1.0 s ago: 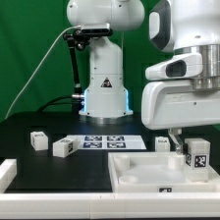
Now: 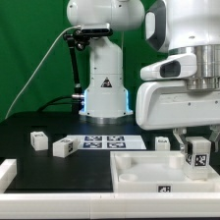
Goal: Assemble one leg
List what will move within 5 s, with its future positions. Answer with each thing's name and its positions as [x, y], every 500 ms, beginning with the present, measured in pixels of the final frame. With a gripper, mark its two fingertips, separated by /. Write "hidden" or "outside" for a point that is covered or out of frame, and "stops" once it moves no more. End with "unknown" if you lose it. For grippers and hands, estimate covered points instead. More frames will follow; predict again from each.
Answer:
gripper: [191, 154]/[208, 152] [184, 155]/[202, 154] [186, 154]/[199, 155] [187, 154]/[197, 155] [179, 153]/[213, 154] [183, 154]/outside [180, 155]/[217, 152] [191, 154]/[207, 153] [188, 154]/[206, 153] [184, 153]/[201, 155] [189, 151]/[200, 154]

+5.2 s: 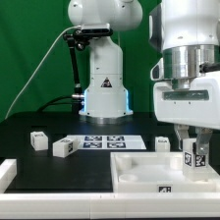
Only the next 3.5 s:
white table leg with tags: [195, 160] [195, 160] [195, 160] [195, 160] [196, 160] [192, 161] [185, 161] [178, 161]
white square tabletop: [162, 173] [160, 172] [159, 172] [159, 172] [159, 171] [158, 170] [153, 170] [148, 170]
gripper: [188, 151]/[199, 154] [181, 151]/[209, 156] [175, 152]/[216, 154] [179, 153]/[217, 153] [189, 153]/[206, 153] [183, 153]/[201, 153] [176, 154]/[194, 155] [164, 153]/[198, 156]

